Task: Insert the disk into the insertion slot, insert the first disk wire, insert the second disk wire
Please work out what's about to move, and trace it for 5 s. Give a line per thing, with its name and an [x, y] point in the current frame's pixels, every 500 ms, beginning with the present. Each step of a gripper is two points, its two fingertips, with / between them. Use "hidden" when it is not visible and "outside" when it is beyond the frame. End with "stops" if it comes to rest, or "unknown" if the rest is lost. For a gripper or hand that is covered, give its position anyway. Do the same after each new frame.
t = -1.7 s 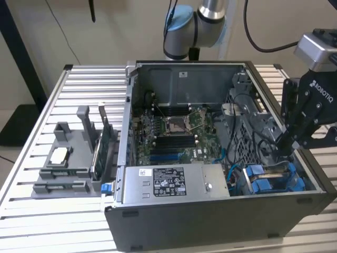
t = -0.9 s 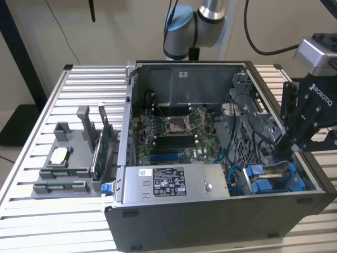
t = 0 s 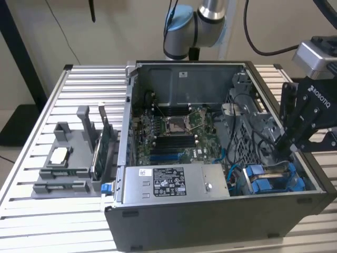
black Robotiq gripper: [275, 149]/[279, 155] [275, 151]/[279, 156] [275, 152]/[279, 157] [275, 153]/[279, 159] [275, 155]/[279, 160] [275, 155]/[278, 161] [275, 156]/[278, 161] stops

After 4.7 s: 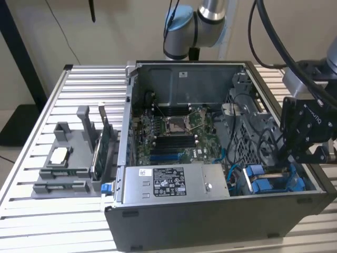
black Robotiq gripper: [275, 158]/[279, 163] [275, 158]/[278, 164] [275, 159]/[278, 164] [275, 159]/[278, 164] [275, 159]/[278, 164] [275, 158]/[281, 166] [275, 157]/[284, 166] [276, 154]/[284, 165] [278, 151]/[285, 164] [279, 149]/[286, 162] [279, 148]/[287, 162]

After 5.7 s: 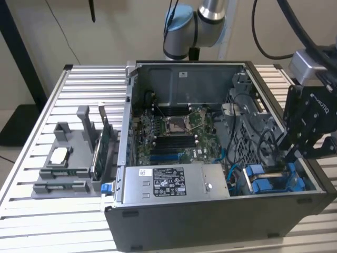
black Robotiq gripper: [280, 148]/[288, 161] [280, 147]/[288, 160] [280, 146]/[288, 160] [281, 145]/[289, 159] [282, 144]/[289, 159] [282, 144]/[290, 158] [282, 143]/[290, 157] stops

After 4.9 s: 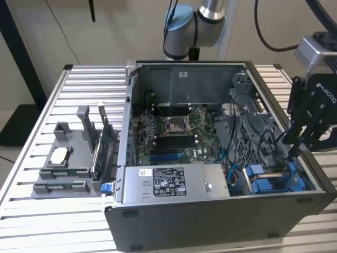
black Robotiq gripper: [284, 142]/[291, 155] [286, 140]/[294, 153] [288, 137]/[296, 150] [290, 134]/[298, 147] [291, 132]/[300, 145] [293, 132]/[302, 145] [294, 132]/[303, 145] [295, 132]/[304, 144] stops

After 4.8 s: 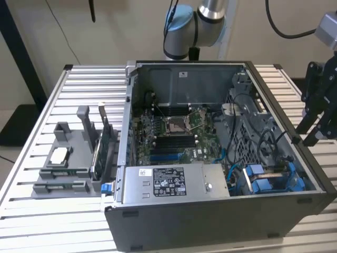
black Robotiq gripper: [298, 132]/[306, 144] [298, 132]/[306, 145] [298, 133]/[306, 145] [297, 135]/[305, 146] [296, 137]/[304, 147] [295, 140]/[303, 148] [294, 141]/[303, 149] [293, 141]/[303, 148] [293, 140]/[303, 148] [293, 139]/[302, 147] [294, 135]/[302, 145]

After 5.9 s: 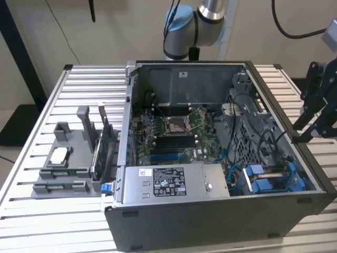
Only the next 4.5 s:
black Robotiq gripper: [295, 128]/[302, 141] [294, 130]/[302, 143] [294, 131]/[302, 145] [294, 135]/[300, 144] [294, 139]/[298, 144] stops

